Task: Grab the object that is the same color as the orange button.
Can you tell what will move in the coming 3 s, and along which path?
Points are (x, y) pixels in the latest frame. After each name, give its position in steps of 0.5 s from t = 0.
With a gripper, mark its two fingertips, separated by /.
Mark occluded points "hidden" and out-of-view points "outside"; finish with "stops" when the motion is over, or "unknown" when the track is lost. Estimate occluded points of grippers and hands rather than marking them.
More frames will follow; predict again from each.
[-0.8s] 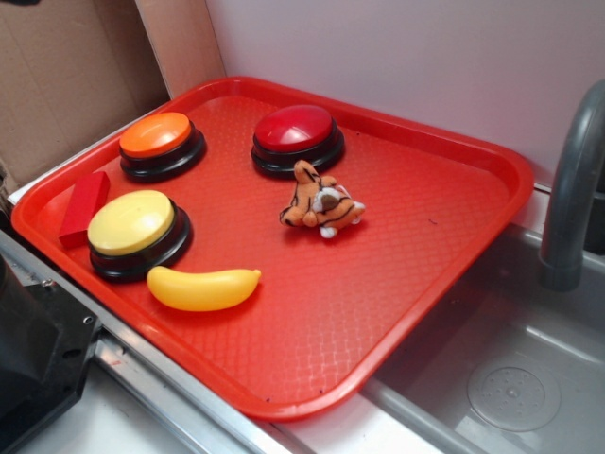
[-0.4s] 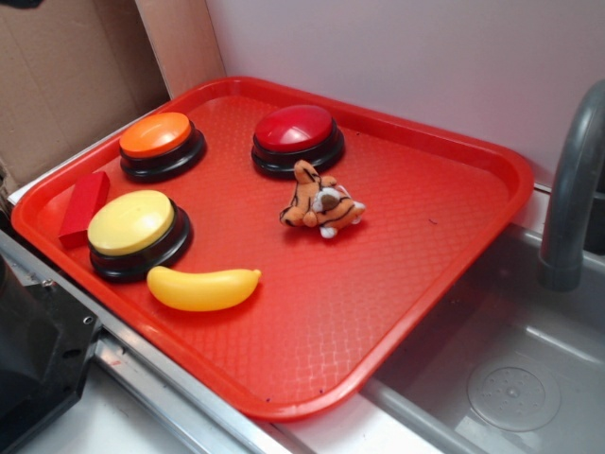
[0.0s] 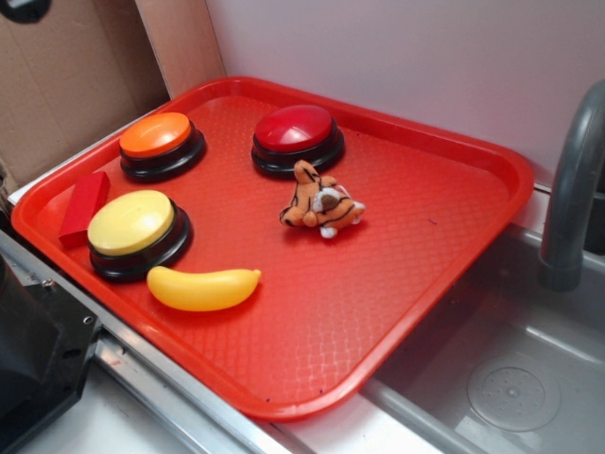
orange plush tiger: (319, 202) (319, 202) (319, 202) (319, 202) (319, 194) (311, 171) (287, 130)
robot's right gripper: outside/(51, 20) (186, 34)/(191, 85) (316, 127)/(313, 181) (351, 173)/(335, 219) (355, 194)/(334, 232) (336, 199)/(322, 226) (277, 95)/(285, 111)

